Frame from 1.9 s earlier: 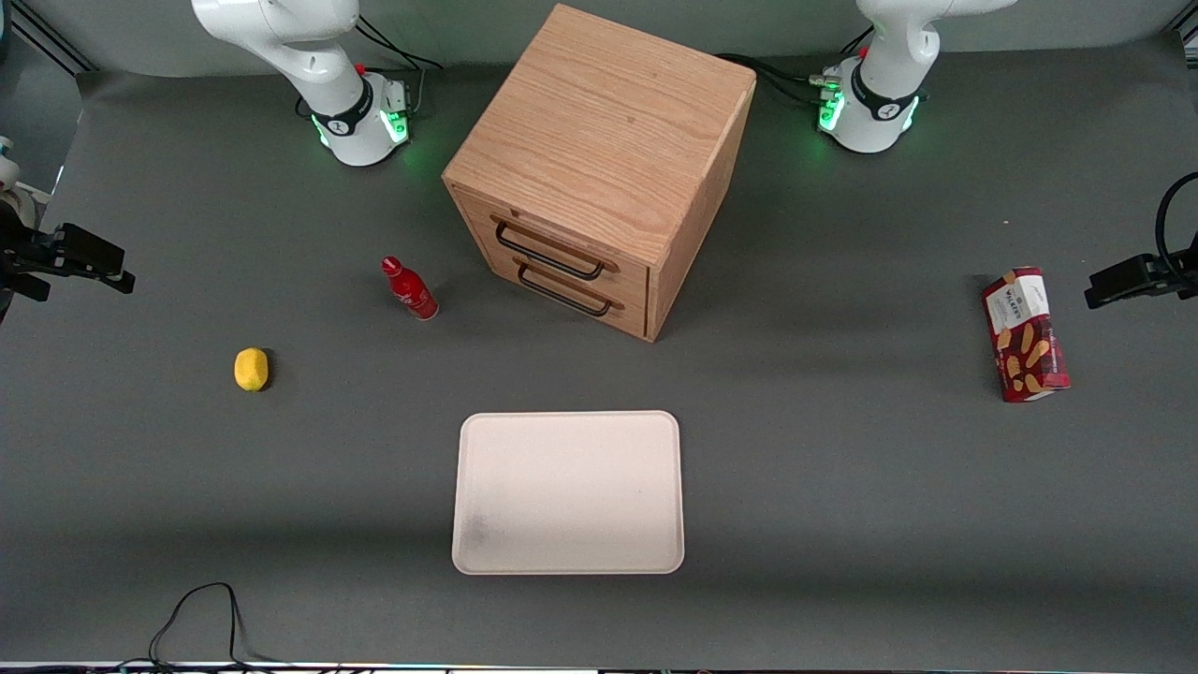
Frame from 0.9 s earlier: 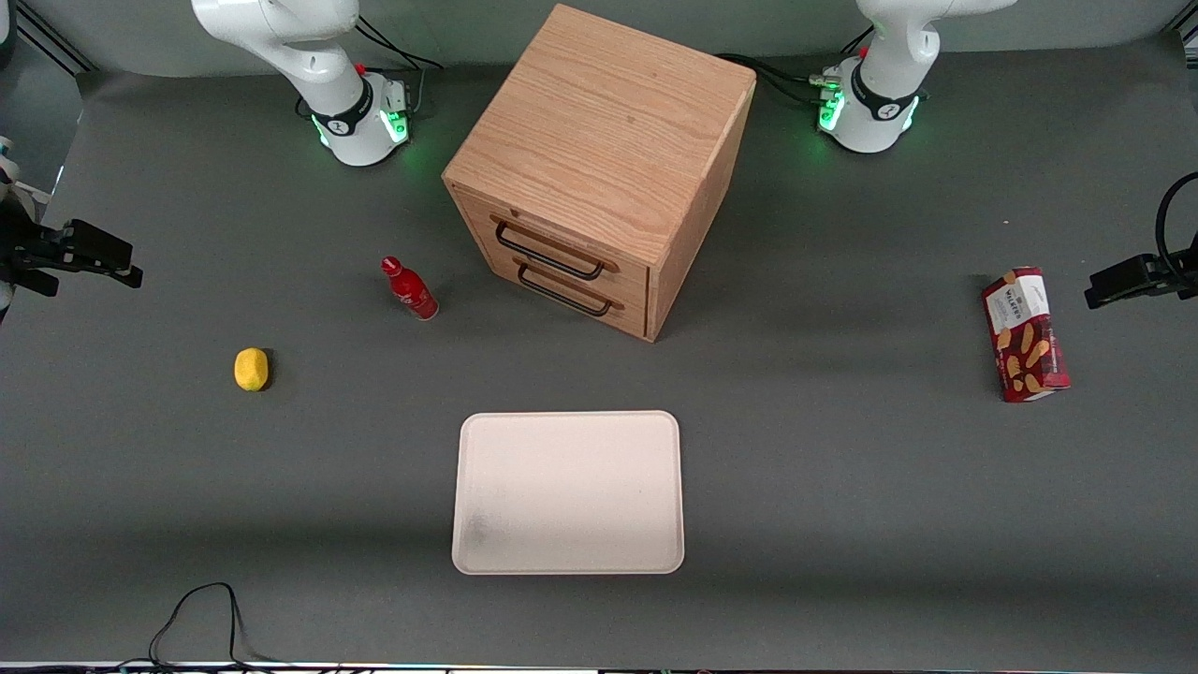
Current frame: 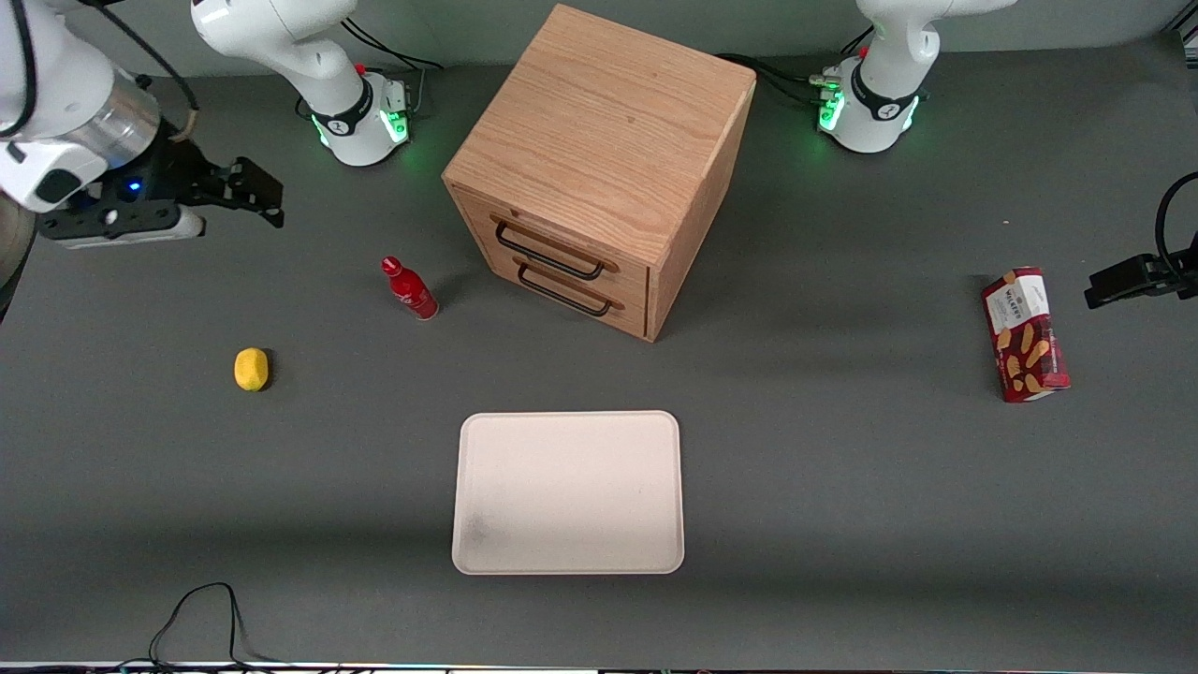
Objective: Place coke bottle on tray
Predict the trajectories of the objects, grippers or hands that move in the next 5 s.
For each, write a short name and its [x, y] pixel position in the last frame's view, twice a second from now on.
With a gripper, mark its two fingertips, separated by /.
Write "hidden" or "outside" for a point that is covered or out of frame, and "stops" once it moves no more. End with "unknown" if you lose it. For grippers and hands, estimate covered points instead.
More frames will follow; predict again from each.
red coke bottle: [410, 288] [410, 288] [410, 288] [410, 288] [410, 288] [410, 288] [410, 288] [410, 288] [410, 288] [406, 288] [357, 270]
gripper: [208, 228]/[280, 220] [269, 198]/[337, 185] [284, 210]/[350, 199] [316, 239]/[377, 229] [345, 261]/[400, 252] [363, 272]/[415, 264] [366, 280]/[416, 273] [366, 277]/[416, 270] [383, 278]/[406, 275] [382, 277]/[399, 274] [321, 250]/[343, 248]

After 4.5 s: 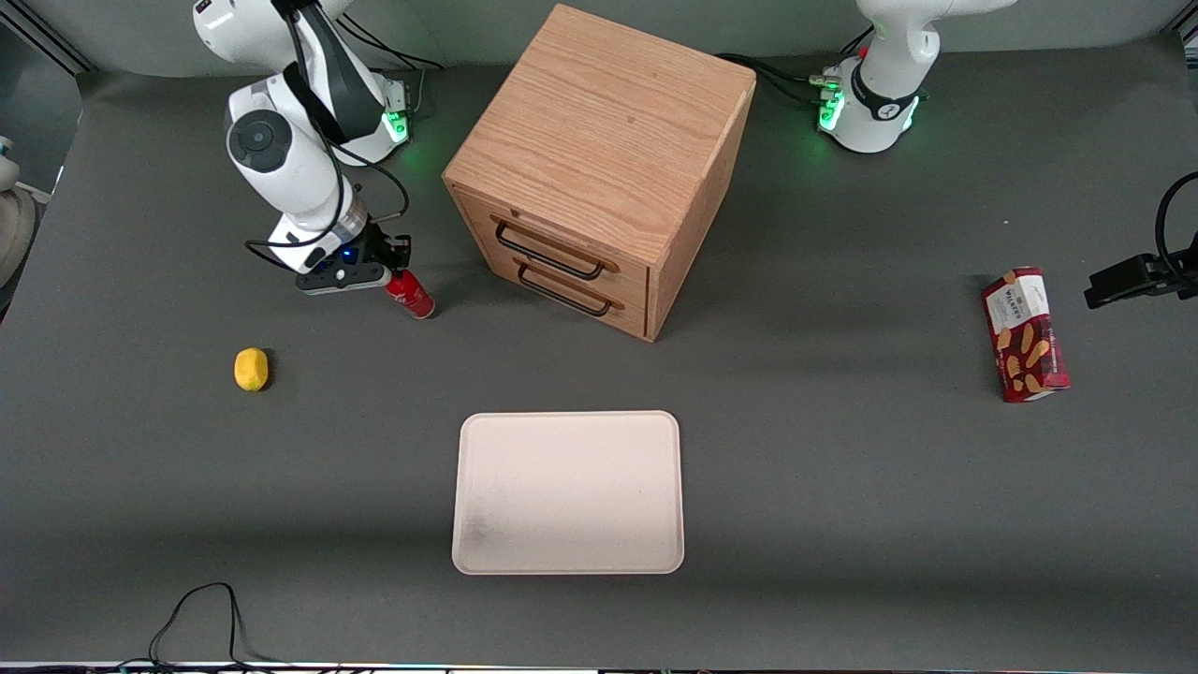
red coke bottle: [406, 288] [357, 270] [324, 270] [346, 324] [387, 409] [414, 443] [441, 471] [473, 483] [475, 494] stops
gripper: [382, 277]/[399, 274] [322, 250]/[343, 248] [265, 223]/[290, 221] [310, 303]/[335, 301] [352, 392]/[378, 390] [376, 431]/[401, 428] [411, 458]/[434, 456] [444, 475]/[464, 473] [447, 487]/[467, 486] [446, 489]/[470, 487] [412, 471]/[473, 470]

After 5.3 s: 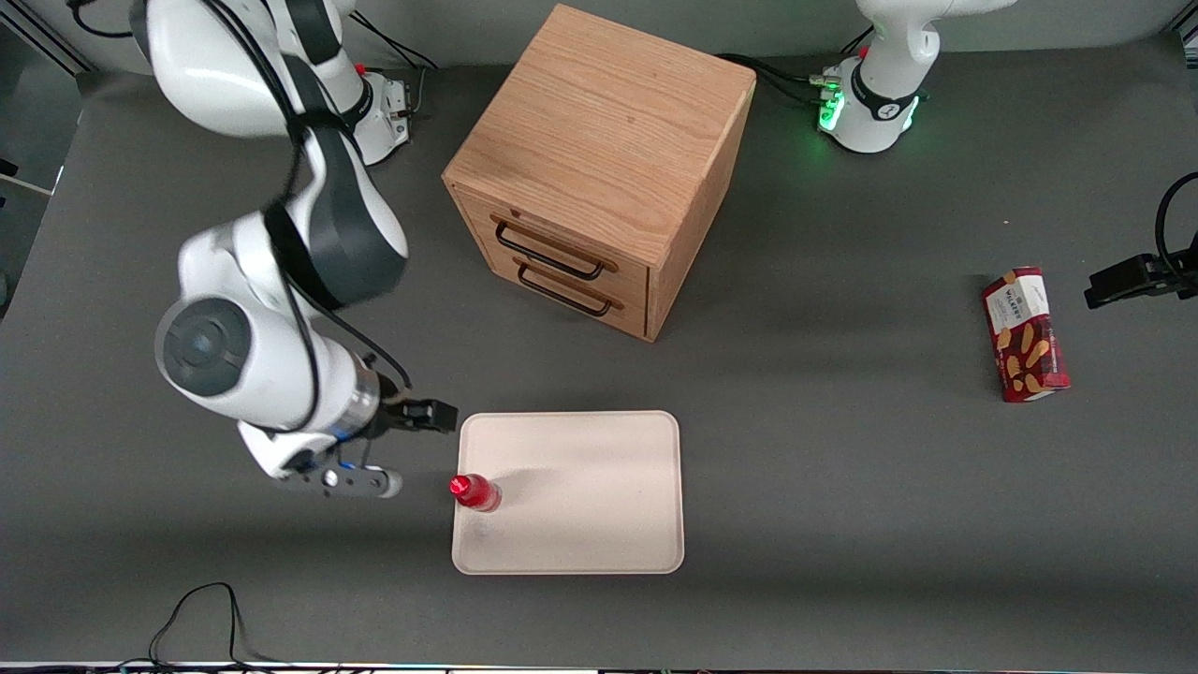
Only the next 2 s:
gripper: [383, 426]/[447, 429] [285, 315]/[354, 323] [169, 272]/[240, 275] [92, 284]/[164, 283] [82, 281]/[153, 277]

